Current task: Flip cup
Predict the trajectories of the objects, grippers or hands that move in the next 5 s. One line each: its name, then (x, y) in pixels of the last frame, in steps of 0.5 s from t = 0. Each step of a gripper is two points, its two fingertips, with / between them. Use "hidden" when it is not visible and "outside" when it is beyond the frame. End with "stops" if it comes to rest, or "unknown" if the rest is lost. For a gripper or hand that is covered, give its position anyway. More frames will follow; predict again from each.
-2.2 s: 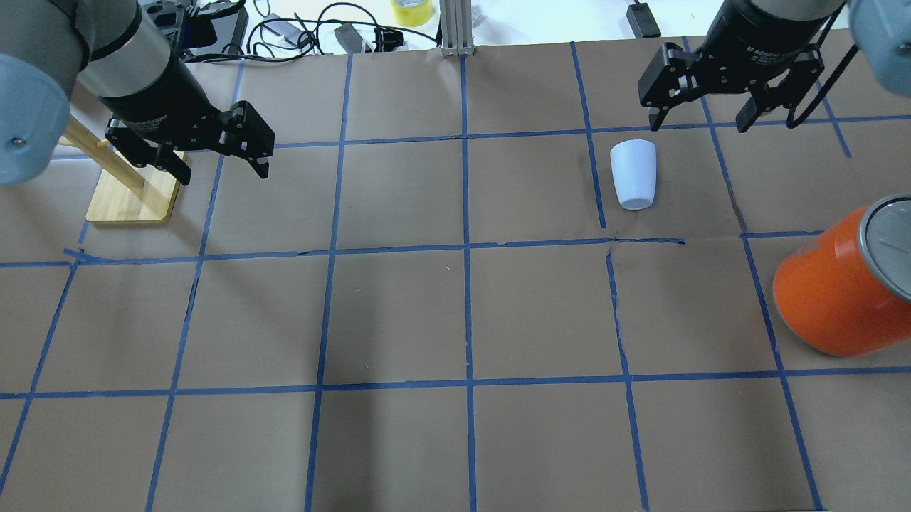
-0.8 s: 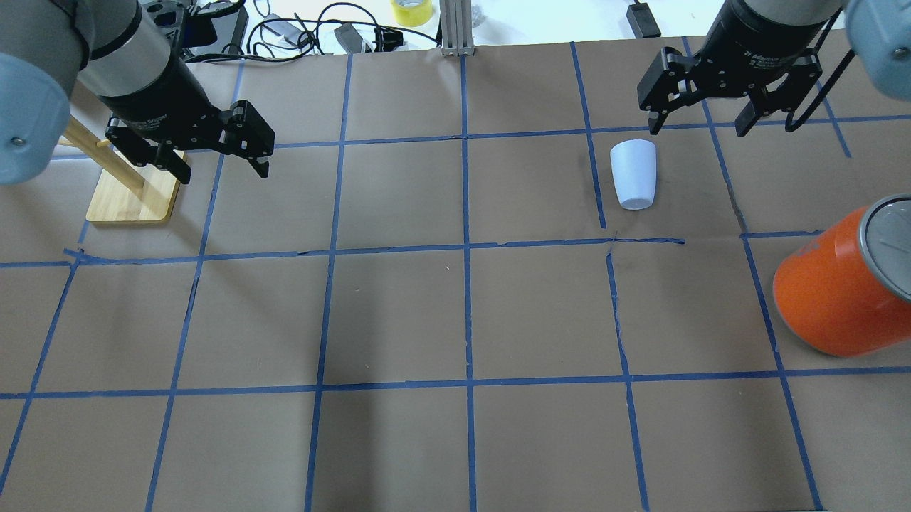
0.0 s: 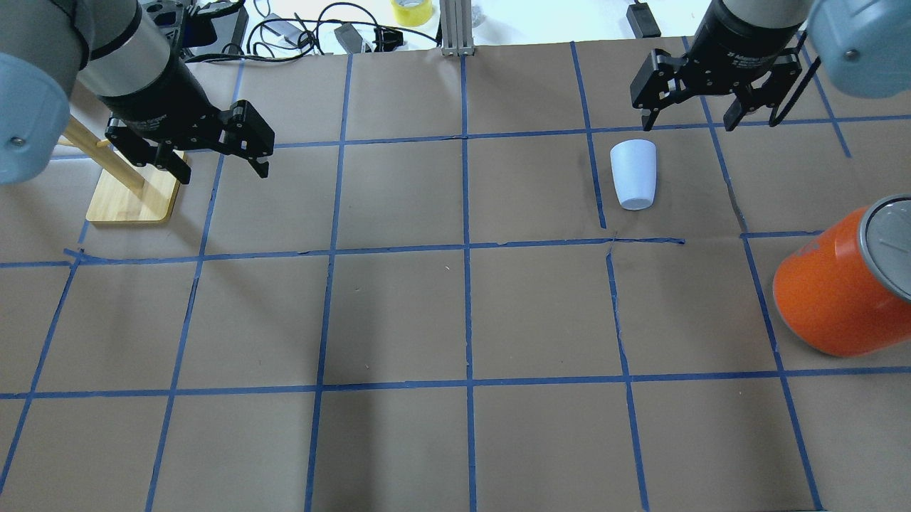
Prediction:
pale blue cup: (633, 174) (633, 174) (633, 174) (633, 174) (633, 172) (628, 165) (611, 162) (594, 160) (560, 165) (488, 187) (453, 201)
robot's right gripper: (648, 125)/(723, 125) (623, 145)/(682, 144) (620, 177)/(673, 171) (614, 181)/(663, 174) (621, 181)/(650, 177) (621, 169)/(634, 168) (622, 160)/(633, 154) (591, 167)/(596, 156) (538, 168)/(540, 156) (475, 200)/(475, 188) (447, 211)/(446, 199)

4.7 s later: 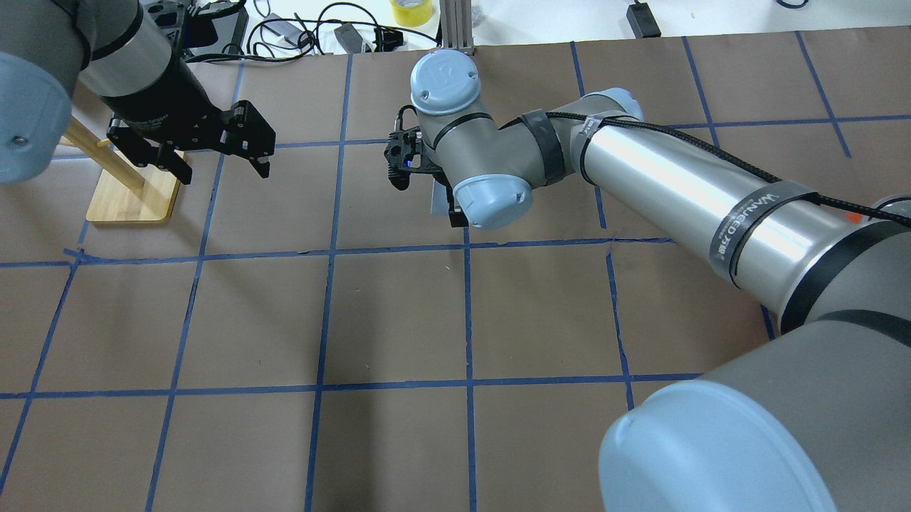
pale blue cup: (464, 195) (448, 203) (437, 207) (434, 213) stops
robot's right gripper: (463, 206)/(462, 194) (443, 211)/(443, 199) (435, 213)/(435, 201) (433, 222)/(433, 210) (426, 237)/(427, 207) (425, 224)/(426, 189) (432, 176)/(439, 138) (486, 117)/(510, 65) (536, 100)/(592, 62) (589, 107)/(658, 88) (601, 122)/(672, 105)

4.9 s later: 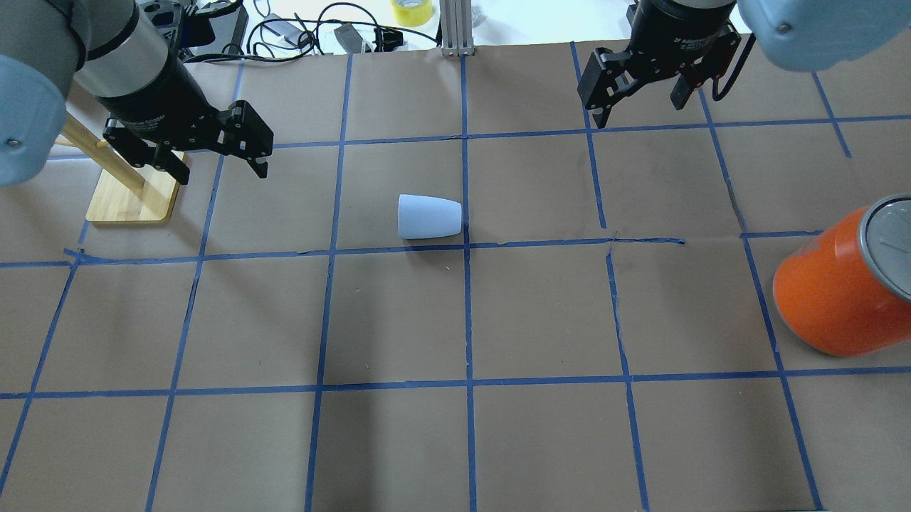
pale blue cup: (430, 218) (430, 218) (430, 218) (430, 218) (430, 218) (430, 218) (423, 216) (415, 213) (391, 203) (314, 180) (282, 164)
robot's left gripper: (191, 179)/(262, 172) (198, 181)/(268, 173) (258, 172)/(315, 157) (326, 169)/(369, 147) (359, 195)/(396, 175) (387, 207)/(418, 184) (408, 213)/(432, 194) (418, 207)/(427, 200) (398, 186)/(401, 183) (327, 172)/(331, 171) (288, 157)/(293, 157)

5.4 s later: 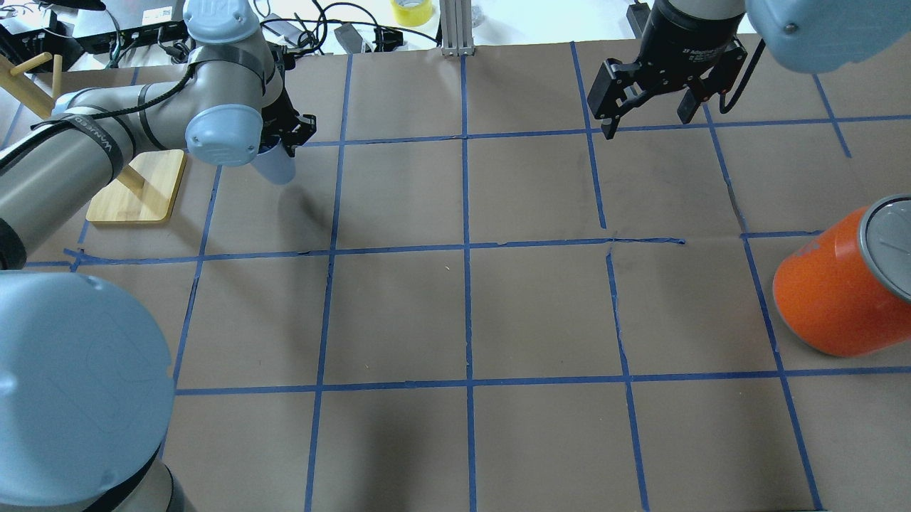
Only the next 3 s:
robot's left gripper: (286, 152)/(290, 152) (286, 159)/(290, 159) (286, 167)/(295, 167) (255, 142)/(303, 141) (239, 145)/(297, 142) (234, 140)/(302, 137) (260, 163)/(332, 154)

